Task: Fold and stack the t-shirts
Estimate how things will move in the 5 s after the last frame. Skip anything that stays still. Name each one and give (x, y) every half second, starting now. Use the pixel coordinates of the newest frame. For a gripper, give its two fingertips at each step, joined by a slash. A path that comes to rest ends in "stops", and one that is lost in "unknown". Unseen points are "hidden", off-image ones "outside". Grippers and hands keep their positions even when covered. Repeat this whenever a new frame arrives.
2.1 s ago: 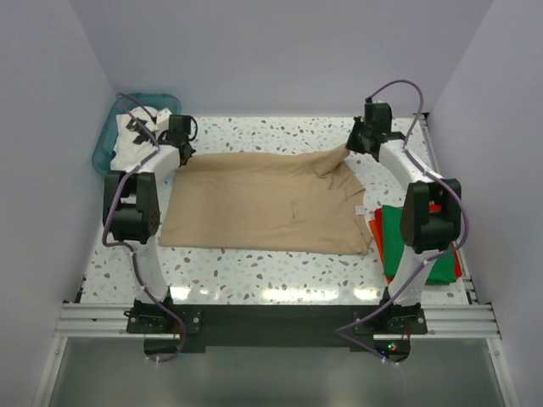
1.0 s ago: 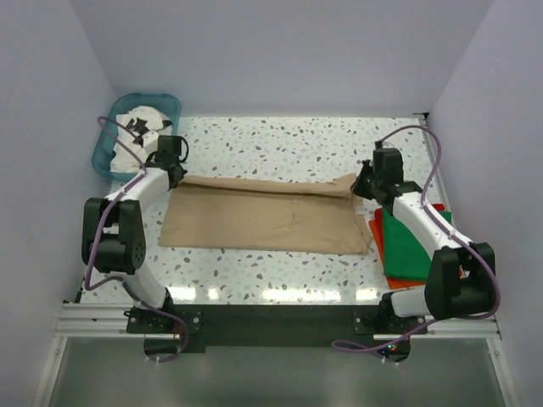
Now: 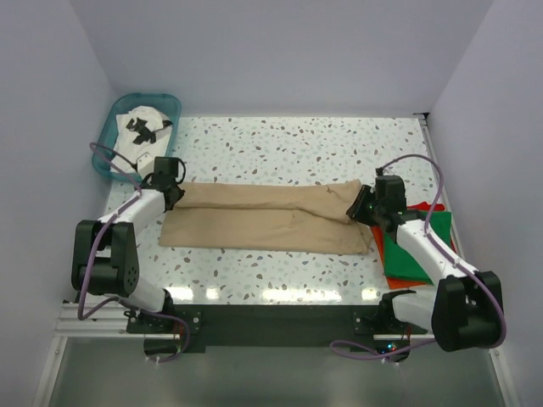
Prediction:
robot's left gripper: (168, 199)/(172, 195) (169, 196)/(175, 191) (181, 193)/(187, 187) (183, 192)/(189, 187) (183, 191)/(189, 185) (184, 194)/(190, 189) (184, 194)/(190, 189) (184, 195)/(190, 189) (184, 196)/(190, 191) stops
robot's right gripper: (348, 212)/(353, 214) (344, 199)/(357, 203) (324, 189)/(336, 191) (315, 187)/(327, 188) (313, 189)/(323, 189) (314, 190)/(325, 191) (315, 195)/(321, 195) (318, 195)/(319, 195) (319, 204)/(319, 204) (305, 222)/(310, 222) (306, 218)/(314, 218)

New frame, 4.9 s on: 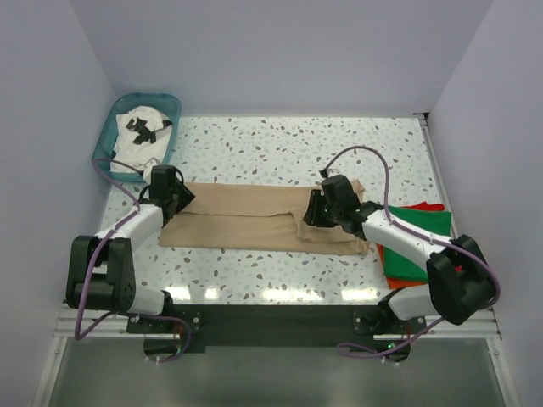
tan t-shirt: (266, 218) (266, 218) (265, 220) (266, 220) (264, 210) (273, 205) (278, 206) stops
robot's left gripper: (186, 200)/(192, 194) (188, 206)/(193, 200) (188, 205)/(194, 200) (199, 215)/(204, 211) (211, 222)/(213, 221) (257, 240)/(259, 238) (281, 241)/(289, 237) (265, 241)/(272, 241) (261, 266)/(266, 266) (271, 277)/(276, 277) (268, 272)/(279, 271)
robot's right gripper: (304, 219)/(312, 219) (317, 230)/(324, 230) (309, 239)/(317, 239) (319, 228)/(328, 230) (319, 199)/(327, 202) (295, 151)/(304, 151) (280, 141)/(295, 140) (283, 138)/(302, 138) (288, 148)/(306, 148) (282, 149)/(300, 148) (284, 151)/(304, 150)

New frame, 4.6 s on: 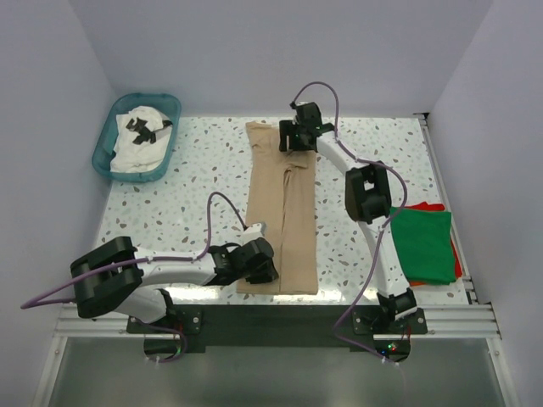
tan t-shirt: (281, 210) (281, 208) (282, 207) (282, 207) (282, 207) (282, 211) (283, 212) (282, 195) (282, 182) stops
robot's left gripper: (272, 277)/(277, 276) (264, 264)/(275, 262) (239, 271)/(249, 269) (235, 283)/(245, 281) (241, 286)/(246, 285) (248, 295)/(248, 295) (255, 284)/(255, 284) (260, 219)/(260, 219) (258, 189)/(258, 189) (254, 184)/(254, 184) (242, 179)/(254, 173)
robot's right gripper: (281, 148)/(299, 147) (287, 149)/(309, 148) (307, 236)/(322, 237) (315, 283)/(326, 285) (312, 288)/(319, 290) (319, 293)/(319, 293) (324, 290)/(324, 290) (304, 221)/(304, 221) (309, 184)/(309, 184) (312, 182)/(312, 182) (308, 174)/(322, 182)

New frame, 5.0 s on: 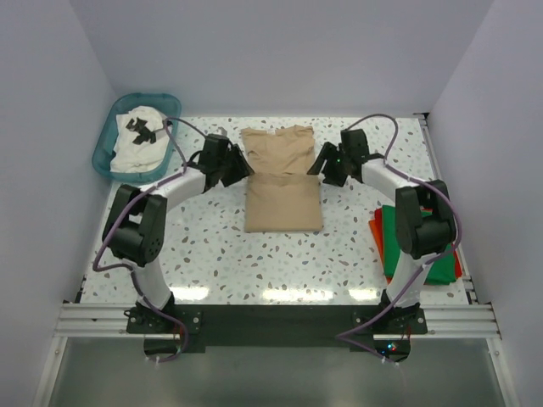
tan t-shirt: (282, 180) (282, 180) (283, 181) (283, 181) (283, 181) (281, 187) (280, 204) (283, 220) (283, 220) (276, 226) (270, 231)
robot's left gripper: (242, 178)/(254, 172) (262, 201)/(263, 201) (255, 228)/(255, 228) (242, 234)/(252, 230) (246, 231)/(254, 227) (251, 232)/(251, 232) (250, 264)/(250, 264) (246, 257)/(253, 255) (276, 243)/(276, 243) (259, 254)/(259, 254) (249, 262)/(249, 262)
robot's right gripper: (309, 173)/(323, 180) (299, 207)/(309, 210) (309, 227)/(320, 230) (316, 230)/(326, 234) (313, 230)/(321, 234) (314, 232)/(315, 232) (323, 255)/(323, 255) (316, 229)/(329, 232) (266, 145)/(277, 143) (246, 159)/(256, 156) (236, 166)/(244, 163)

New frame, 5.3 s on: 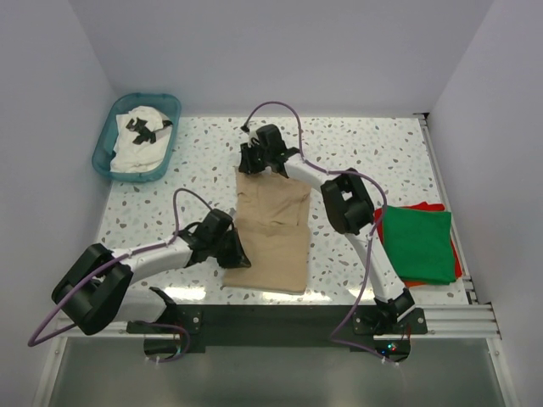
tan t-shirt: (270, 231) (272, 230) (273, 230) (273, 230) (273, 230) (273, 230) (273, 230) (274, 230) (275, 230) (277, 229) (277, 214)
robot's left gripper: (250, 264)/(250, 264) (252, 266)/(252, 266) (253, 266)/(253, 266) (253, 266)/(254, 265) (247, 246)/(254, 243) (222, 272)/(232, 268) (221, 284)/(231, 280) (227, 286)/(234, 283) (236, 288)/(236, 288) (246, 274)/(246, 274) (248, 232)/(248, 232)
robot's right gripper: (240, 169)/(243, 167) (250, 165)/(250, 165) (253, 160)/(253, 160) (254, 157)/(269, 155) (303, 173)/(316, 176) (311, 270)/(324, 273) (304, 286)/(315, 291) (301, 290)/(308, 294) (307, 292)/(307, 292) (314, 278)/(315, 278) (314, 238)/(315, 238)

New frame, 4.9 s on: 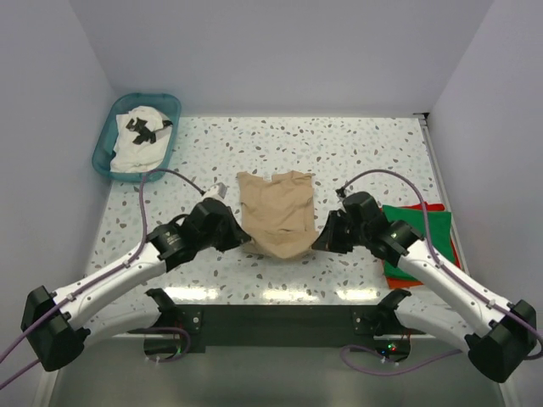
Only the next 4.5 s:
tan t-shirt: (277, 215) (276, 205) (276, 196) stops
robot's left gripper: (249, 238)/(249, 238) (250, 191)/(250, 191) (245, 166)/(248, 164) (234, 152)/(235, 151) (258, 170)/(258, 170) (243, 166)/(243, 166) (237, 161)/(241, 158) (247, 163)/(248, 163) (242, 186)/(242, 186) (241, 183)/(244, 182)
robot's right gripper: (314, 246)/(314, 246) (305, 193)/(305, 193) (298, 164)/(302, 167) (304, 154)/(314, 160) (275, 167)/(278, 168) (291, 159)/(293, 161) (304, 151)/(310, 155) (299, 152)/(310, 154) (306, 176)/(309, 176) (309, 177)/(325, 182)

